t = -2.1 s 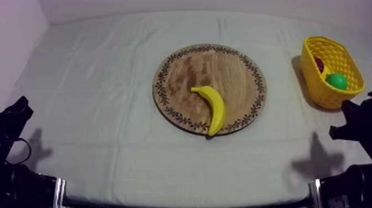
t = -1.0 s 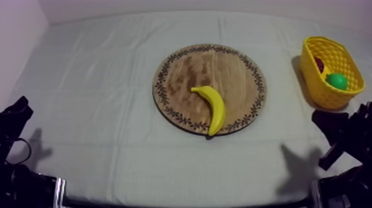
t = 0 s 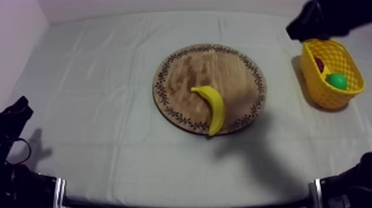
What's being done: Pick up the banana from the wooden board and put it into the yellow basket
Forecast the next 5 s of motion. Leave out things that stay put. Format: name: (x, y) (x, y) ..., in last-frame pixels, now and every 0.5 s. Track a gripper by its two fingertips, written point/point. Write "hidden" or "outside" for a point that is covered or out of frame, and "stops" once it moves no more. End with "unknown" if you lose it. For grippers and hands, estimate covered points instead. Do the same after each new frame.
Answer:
yellow banana: (216, 107) (216, 107) (216, 107) (216, 107) (216, 107) (216, 107) (216, 107) (216, 107) (216, 107) (216, 96) (221, 61)
robot's right gripper: (292, 29)/(293, 28) (243, 16)/(243, 16) (227, 21)/(238, 18) (211, 38)/(252, 24) (208, 66)/(248, 52) (205, 90)/(242, 76) (201, 101)/(236, 89) (202, 106)/(233, 95) (212, 108)/(226, 102) (210, 98)/(224, 93) (212, 59)/(227, 54)

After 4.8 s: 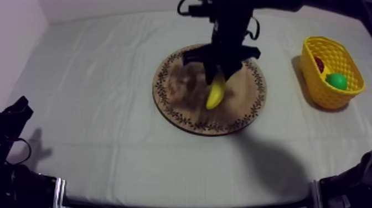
yellow banana: (217, 80) (228, 34) (255, 12) (303, 14) (336, 24) (345, 37) (339, 52) (333, 67) (330, 74) stops
robot's right gripper: (209, 76)/(224, 71) (218, 25)/(234, 21) (241, 6)/(256, 2) (297, 11)/(310, 9) (341, 24)/(353, 24) (339, 39)/(350, 38) (330, 60)/(342, 59) (319, 65)/(345, 64) (322, 62)/(351, 61) (329, 59)/(351, 57) (340, 69)/(353, 66)

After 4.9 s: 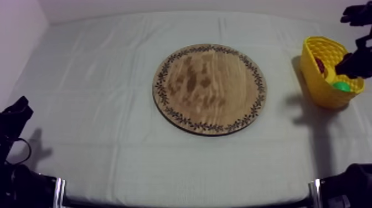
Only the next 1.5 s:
robot's right gripper: (339, 66)/(354, 63) (347, 88)/(349, 88) (342, 105)/(342, 105) (344, 104)/(344, 104)

